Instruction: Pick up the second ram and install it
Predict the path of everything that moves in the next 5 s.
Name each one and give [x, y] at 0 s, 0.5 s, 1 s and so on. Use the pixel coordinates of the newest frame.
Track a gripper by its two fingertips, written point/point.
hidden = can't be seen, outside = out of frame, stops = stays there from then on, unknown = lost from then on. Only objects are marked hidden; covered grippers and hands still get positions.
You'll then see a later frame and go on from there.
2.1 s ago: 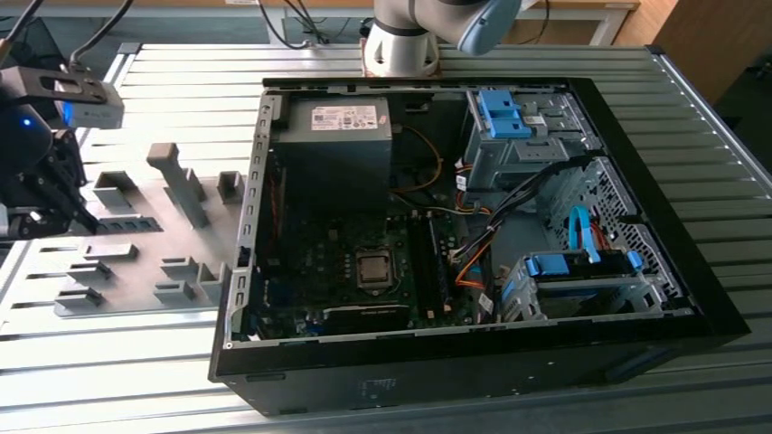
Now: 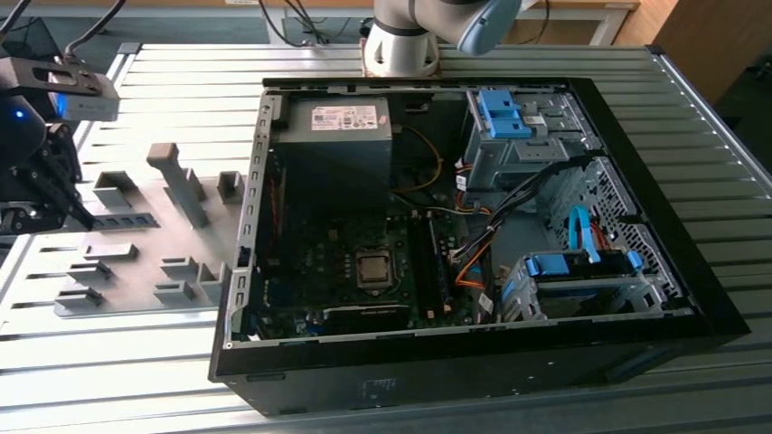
blue RAM stick: [88, 223] [87, 222] [87, 222] [86, 221] [84, 221] [82, 218] [80, 216] [78, 213] [75, 210] [70, 205] [62, 198]
gripper: [88, 234]/[87, 237] [87, 233]/[86, 236] [86, 232]/[85, 235] [86, 232]/[85, 235] [85, 231]/[84, 234] [84, 230]/[83, 233] [83, 229]/[82, 232] [79, 226]/[78, 229] [75, 221]/[74, 224] [70, 217]/[69, 220] [63, 210]/[61, 213]

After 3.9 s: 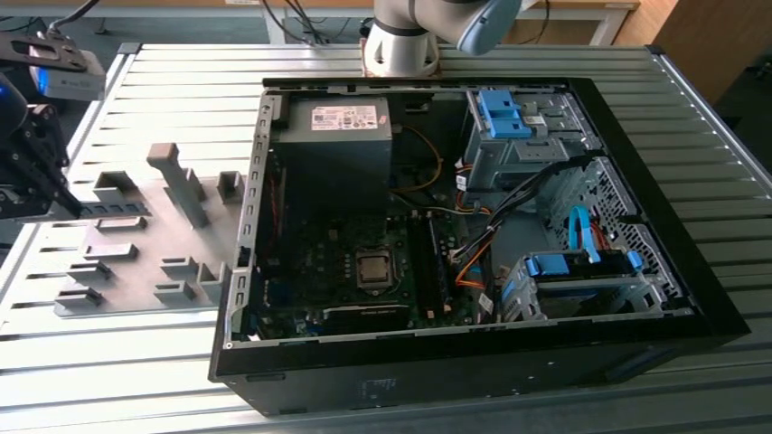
blue RAM stick: [76, 211] [71, 206] [64, 199] [57, 193] [53, 188] [48, 183] [44, 178] [42, 173] [40, 169] [38, 165] [39, 162]
gripper: [76, 222]/[75, 225] [71, 218]/[70, 221] [63, 210]/[62, 214] [59, 207]/[58, 210] [54, 202]/[53, 205] [48, 196]/[47, 200] [39, 188]/[38, 191] [31, 179]/[29, 182] [30, 179]/[29, 182] [33, 179]/[31, 182] [45, 178]/[44, 182]

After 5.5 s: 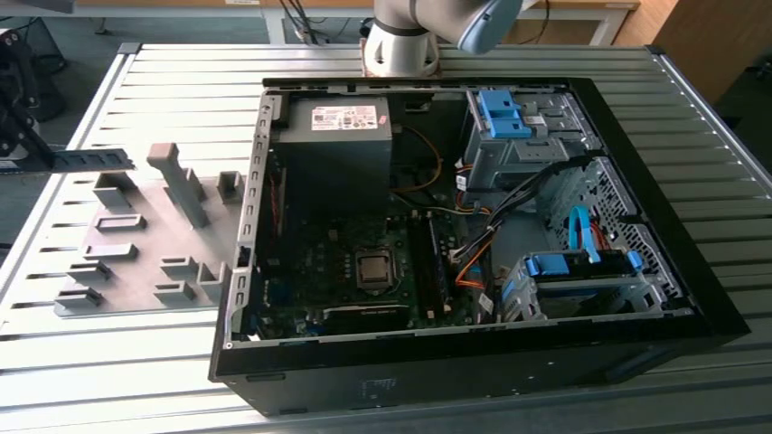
blue RAM stick: [45, 162] [42, 157] [48, 155] [59, 154] [71, 154] [82, 154] [94, 154] [105, 154] [116, 153] [127, 153] [138, 153]
gripper: [50, 177]/[48, 181] [45, 172]/[44, 175] [54, 171]/[52, 174] [65, 171]/[63, 174] [75, 170]/[74, 174] [85, 170]/[84, 173] [96, 170]/[95, 173] [106, 169]/[105, 172] [117, 169]/[115, 172] [127, 168]/[126, 172] [138, 168]/[137, 171]

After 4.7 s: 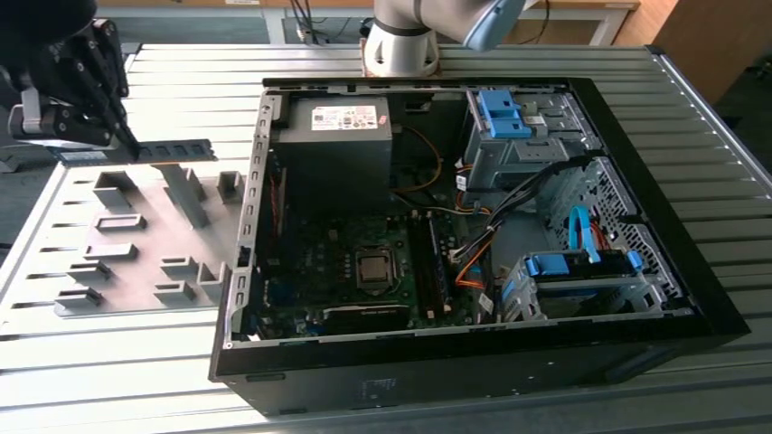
blue RAM stick: [131, 153] [143, 152] [154, 152] [165, 151] [176, 151] [186, 151] [197, 151] [207, 151] [217, 151] [227, 150] [237, 149]
gripper: [132, 168]/[131, 171] [143, 168]/[142, 171] [153, 167]/[152, 171] [164, 167]/[163, 170] [174, 167]/[174, 170] [184, 166]/[184, 169] [194, 166]/[194, 169] [204, 165]/[203, 169] [214, 165]/[213, 168] [224, 165]/[224, 168] [234, 164]/[234, 167]

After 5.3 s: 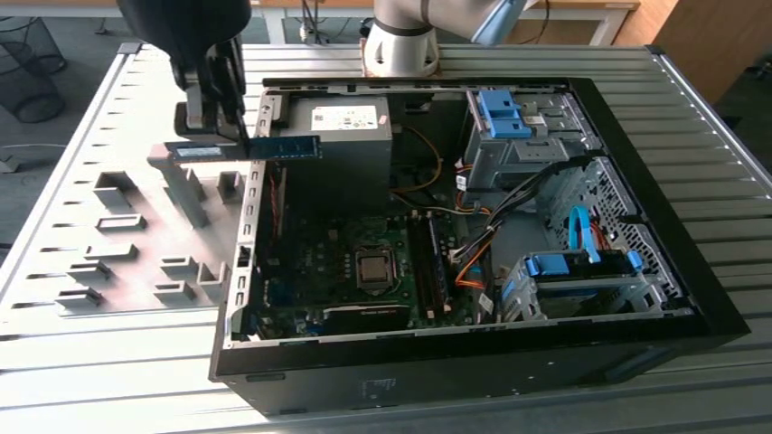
blue RAM stick: [244, 149] [253, 149] [263, 149] [273, 149] [284, 148] [294, 148] [302, 147] [306, 147] [307, 147] [308, 147] [315, 147]
gripper: [240, 164]/[240, 167] [250, 164]/[249, 167] [259, 163]/[259, 166] [269, 163]/[269, 166] [278, 163]/[278, 166] [288, 162]/[288, 165] [297, 162]/[297, 165] [299, 162]/[299, 165] [299, 162]/[299, 165] [299, 162]/[299, 165] [307, 161]/[307, 165]

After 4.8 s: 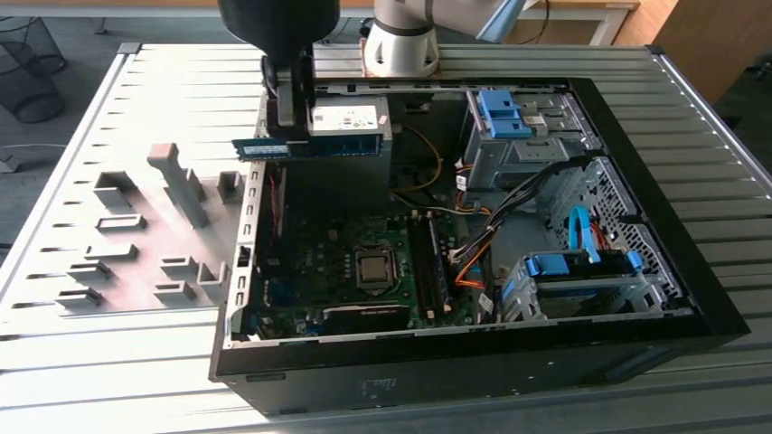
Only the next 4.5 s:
blue RAM stick: [309, 147] [325, 146] [343, 146] [361, 146] [372, 147] [387, 147] [406, 146] [427, 145] [448, 144] [464, 143]
gripper: [302, 162]/[302, 165] [317, 161]/[317, 164] [338, 161]/[338, 164] [352, 160]/[353, 164] [363, 161]/[364, 164] [378, 160]/[379, 163] [398, 159]/[398, 162] [419, 158]/[420, 161] [440, 157]/[441, 160] [456, 156]/[457, 159]

